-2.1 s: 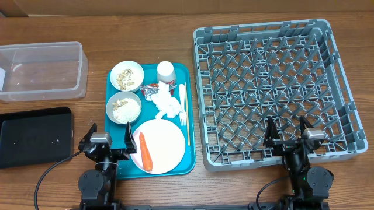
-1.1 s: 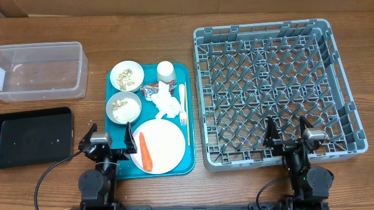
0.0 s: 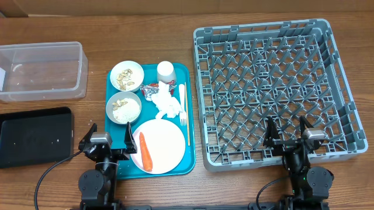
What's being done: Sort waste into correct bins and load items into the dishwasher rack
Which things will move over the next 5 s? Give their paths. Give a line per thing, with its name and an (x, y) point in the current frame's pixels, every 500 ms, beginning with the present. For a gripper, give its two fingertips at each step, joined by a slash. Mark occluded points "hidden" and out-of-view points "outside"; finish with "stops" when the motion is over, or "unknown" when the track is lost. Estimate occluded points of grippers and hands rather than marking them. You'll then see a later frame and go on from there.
robot's left gripper: (96, 125)/(127, 122) (110, 123)/(137, 123) (123, 124)/(146, 127) (106, 119)/(136, 119) (121, 110)/(148, 110) (115, 113)/(143, 106) (122, 117)/(149, 110) (121, 117)/(149, 113) (127, 114)/(144, 112) (134, 111)/(142, 110) (138, 110)/(138, 110)

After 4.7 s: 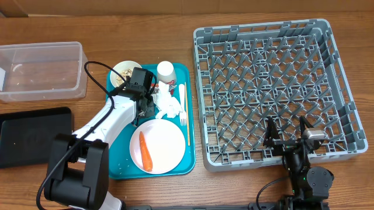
grey bowl: (123, 108) (123, 111) (114, 108) (85, 113) (62, 115) (55, 116) (52, 119) (51, 119) stops
robot's left gripper: (136, 111)/(142, 110) (138, 110)/(138, 110) (133, 102)/(133, 102) (95, 97)/(95, 97) (68, 101)/(68, 101) (55, 101)/(55, 101) (50, 107)/(50, 107) (46, 106)/(46, 106) (36, 109)/(36, 109) (36, 107)/(36, 107) (46, 109)/(46, 109)

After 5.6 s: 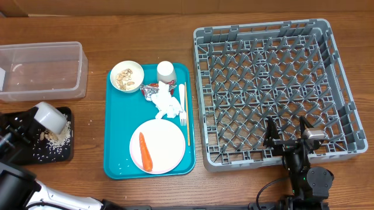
grey bowl: (50, 118) (33, 127) (37, 124) (65, 116) (92, 108) (109, 106) (111, 111) (114, 110) (120, 105) (127, 108) (129, 111)
robot's left gripper: (38, 109)/(38, 109) (20, 119)/(20, 119) (26, 116)/(25, 116) (30, 94)/(30, 94) (114, 89)/(114, 89) (126, 100)/(126, 100) (126, 103)/(126, 103) (128, 106)/(128, 106) (138, 100)/(139, 100) (137, 100)/(141, 99) (130, 98)/(139, 96)

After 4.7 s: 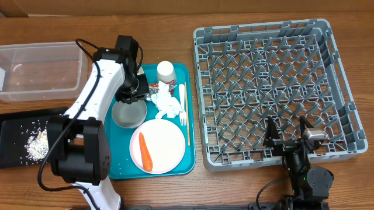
robot's left gripper: (137, 100)/(141, 99) (117, 83)/(139, 79) (91, 82)/(119, 76) (106, 77)/(132, 77) (111, 81)/(136, 85) (113, 73)/(136, 74) (123, 72)/(146, 71) (128, 73)/(150, 71) (130, 73)/(149, 72) (130, 73)/(148, 71) (125, 74)/(144, 71)

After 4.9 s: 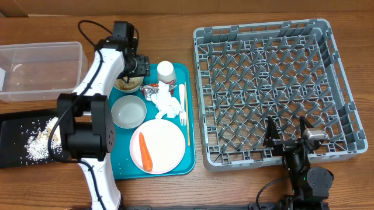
white bowl: (127, 76) (126, 77) (124, 77) (121, 76) (111, 70) (78, 81) (44, 99) (44, 110) (43, 118) (40, 114) (39, 112)
robot's left gripper: (126, 73)/(145, 71) (128, 75)/(147, 73) (135, 74)/(139, 74) (135, 74)/(135, 74) (129, 62)/(129, 62) (84, 68)/(85, 68) (49, 85)/(49, 85) (47, 99)/(47, 99) (36, 108)/(36, 108) (30, 104)/(30, 104) (32, 104)/(31, 104)

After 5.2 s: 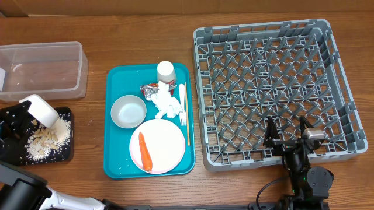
white bowl: (40, 111) (42, 115) (38, 120) (35, 121) (32, 121) (32, 121) (33, 120) (32, 118) (33, 117) (37, 106) (71, 86)
robot's left gripper: (31, 103)/(31, 103) (33, 107)/(33, 107) (29, 113)/(29, 112) (26, 113)/(26, 113) (22, 114)/(22, 114) (20, 110)/(20, 110) (22, 112)/(22, 112) (21, 110)/(20, 110) (23, 111)/(23, 111) (31, 97)/(31, 97) (82, 76)/(82, 75)

